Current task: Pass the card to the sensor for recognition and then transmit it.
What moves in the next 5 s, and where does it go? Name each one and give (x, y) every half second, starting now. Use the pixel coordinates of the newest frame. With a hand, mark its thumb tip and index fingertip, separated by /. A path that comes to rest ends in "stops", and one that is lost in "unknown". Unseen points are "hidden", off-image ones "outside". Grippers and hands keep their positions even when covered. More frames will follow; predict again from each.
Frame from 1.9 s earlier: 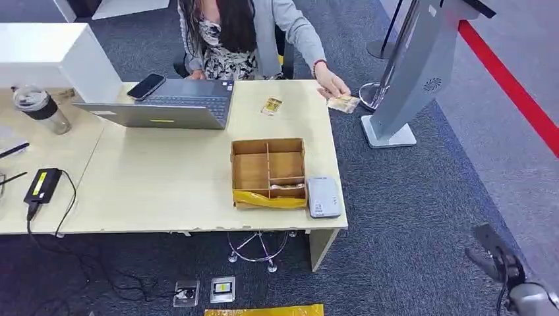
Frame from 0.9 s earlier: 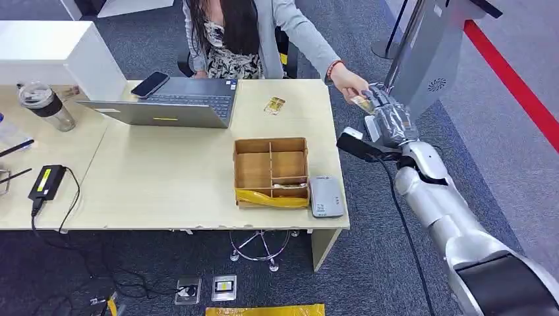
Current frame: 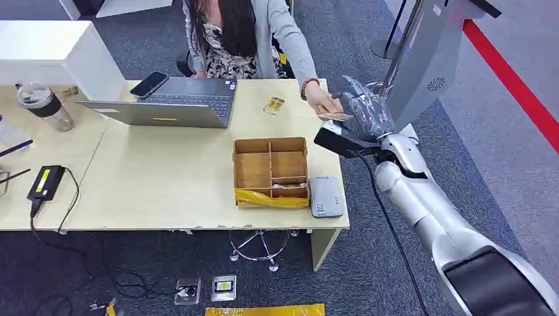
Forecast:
pale beige printed card: (335, 116) (337, 137) (339, 157) (341, 178) (331, 180) (326, 183) (328, 189) (322, 194) (333, 165) (310, 126) hidden
yellow printed card: (273, 106) (263, 110) (254, 113) (245, 116) (249, 116) (249, 114) (243, 111) (246, 121) (258, 111) (260, 110) (260, 115)
robot hand: (343, 123)/(341, 98) (344, 141)/(343, 120) (345, 159)/(346, 142) (346, 176)/(348, 164) (335, 180)/(335, 168) (329, 185)/(327, 174) (329, 193)/(328, 182) (327, 202)/(325, 190) (338, 165)/(335, 156) (318, 124)/(314, 117) (297, 113)/(294, 106)
human hand on the right: (325, 112)/(337, 113) (299, 111)/(306, 115) (273, 111)/(275, 116) (246, 111)/(244, 118) (248, 112)/(245, 122) (249, 113)/(245, 123) (249, 111)/(245, 121) (252, 112)/(253, 120) (255, 106)/(254, 114) (256, 104)/(255, 113) (259, 106)/(259, 116)

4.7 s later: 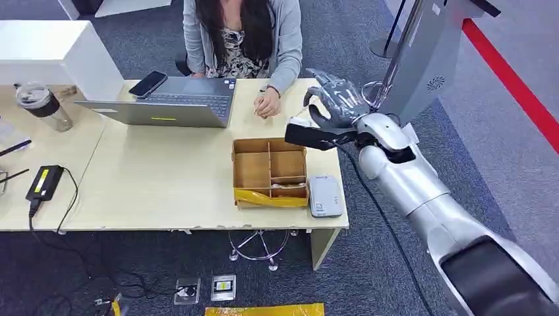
pale beige printed card: (301, 111) hidden hidden hidden hidden hidden (292, 122) stops
yellow printed card: (261, 109) (259, 119) (256, 130) (258, 131) (258, 128) (257, 125) stops
robot hand: (310, 107)/(306, 101) (289, 116)/(285, 108) (268, 126)/(265, 116) (264, 129)/(248, 102) (279, 136)/(263, 102) (297, 144)/(287, 106) (304, 156)/(299, 118) (296, 175)/(292, 141) (292, 183)/(289, 154) (287, 185)/(282, 156) (284, 185)/(278, 157)
human hand on the right: (257, 103)/(256, 113) (260, 108)/(261, 118) (264, 113)/(265, 123) (276, 104)/(278, 114) (270, 106)/(273, 117) (260, 112)/(265, 124) (254, 116)/(257, 127) (253, 115)/(253, 126) (259, 117)/(260, 126) stops

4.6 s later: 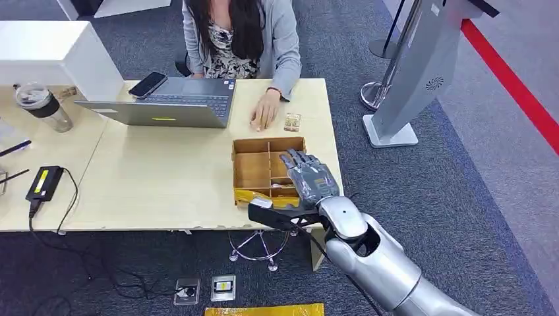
yellow printed card: (259, 124) (260, 122) (261, 121) (261, 125) (265, 124) (266, 124) (264, 119) (260, 109) (256, 106) (255, 108) (271, 130)
robot hand: (286, 185)/(280, 156) (283, 185)/(278, 157) (281, 184)/(276, 157) (280, 184)/(276, 156) (280, 184)/(276, 156) (278, 183)/(277, 158) (275, 182)/(275, 160) (276, 184)/(277, 169) (276, 185)/(276, 169) (279, 183)/(274, 155) (295, 176)/(292, 148)
human hand on the right: (252, 118)/(258, 127) (256, 116)/(258, 126) (259, 115)/(259, 124) (257, 121)/(261, 130) (260, 114)/(265, 125) (259, 119)/(266, 127) (257, 114)/(261, 123) (255, 105)/(255, 112) (252, 106)/(254, 115) (251, 106)/(247, 124) (264, 122)/(270, 134)

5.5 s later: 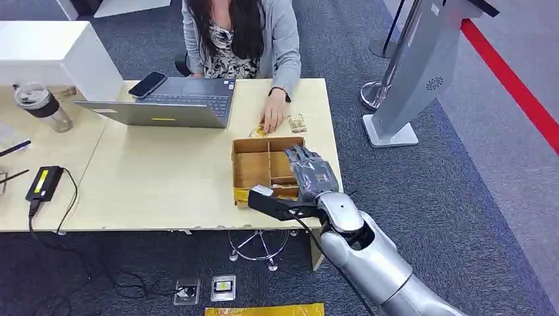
yellow printed card: (259, 132) (258, 132) (258, 133) (263, 132) (260, 128) (257, 130) (256, 129) (259, 129) (261, 129) (264, 122) (265, 118)
yellow printed card: hidden hidden hidden (293, 189) (291, 183) (288, 178) (286, 168) (284, 159) (280, 140) (278, 124) (276, 118)
robot hand: (290, 179)/(285, 150) (290, 179)/(285, 150) (291, 179)/(285, 151) (292, 182)/(288, 162) (294, 181)/(292, 168) (294, 180)/(293, 170) (293, 170)/(292, 159) (288, 161)/(287, 149) (284, 142)/(283, 129) (282, 126)/(280, 113) (282, 121)/(278, 102)
human hand on the right: (261, 123)/(265, 132) (258, 124)/(258, 132) (257, 124)/(255, 132) (260, 124)/(264, 132) (261, 116)/(264, 127) (255, 118)/(263, 131) (257, 118)/(258, 129) (257, 120)/(261, 130) (259, 120)/(263, 130) (265, 114)/(268, 123) (268, 109)/(270, 117)

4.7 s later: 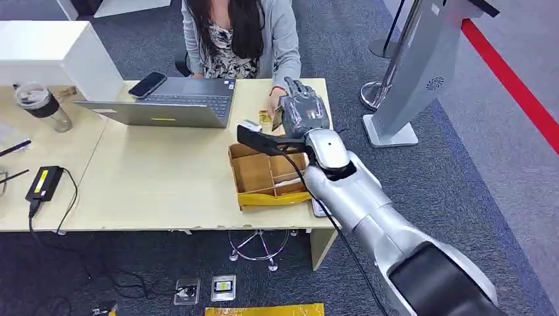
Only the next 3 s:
robot hand: (281, 121)/(279, 107) (283, 120)/(278, 98) (284, 119)/(276, 89) (324, 118)/(322, 84) (423, 118)/(439, 87) (486, 178)/(509, 160) outside
human hand on the right: (268, 110)/(271, 118) (268, 108)/(270, 116) (268, 106)/(269, 114) (267, 106)/(270, 116) (263, 107)/(272, 122) (249, 109)/(257, 120) (256, 130)/(263, 135)

